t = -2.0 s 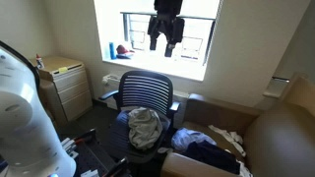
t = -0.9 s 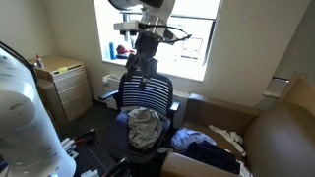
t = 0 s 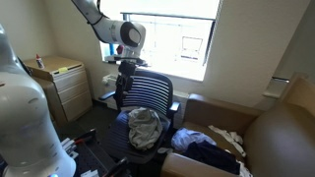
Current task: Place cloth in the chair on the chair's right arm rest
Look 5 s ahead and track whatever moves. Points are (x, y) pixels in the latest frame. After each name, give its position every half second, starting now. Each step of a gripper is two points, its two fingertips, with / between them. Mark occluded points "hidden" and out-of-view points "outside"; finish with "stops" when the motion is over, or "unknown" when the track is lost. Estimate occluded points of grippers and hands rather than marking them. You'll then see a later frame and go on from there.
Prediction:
gripper: (123, 99)/(118, 95) (118, 102)/(113, 100) (121, 108)/(117, 106) (126, 132)/(123, 129) (130, 132)/(128, 128) (134, 139)/(134, 133) (131, 138)/(131, 133) (138, 131)/(137, 126) (138, 130)/(138, 124) (135, 133)/(136, 127) (136, 134)/(137, 129)

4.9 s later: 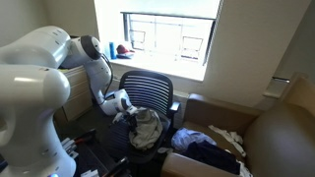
grey cloth: (145, 128) (145, 128) (145, 126) (148, 111) (143, 93) (133, 96) (123, 85) (114, 77) (115, 81) (116, 85) (116, 88)
gripper: (136, 134)/(137, 129) (137, 134)/(137, 132) (145, 121)/(145, 120) (152, 86)/(152, 86) (139, 62)/(139, 61) (136, 67)/(136, 66) (117, 41)/(116, 41) (112, 35)/(111, 35) (109, 47)/(108, 47) (106, 63)/(105, 63) (112, 66)/(110, 65)

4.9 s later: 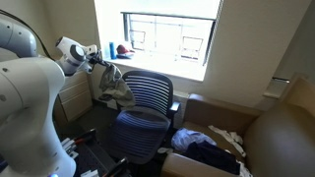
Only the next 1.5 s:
grey cloth: (116, 88) (116, 88) (118, 91) (116, 95)
gripper: (111, 66)/(110, 66) (113, 65)/(109, 65) (121, 46)/(113, 51) (125, 31)/(116, 38)

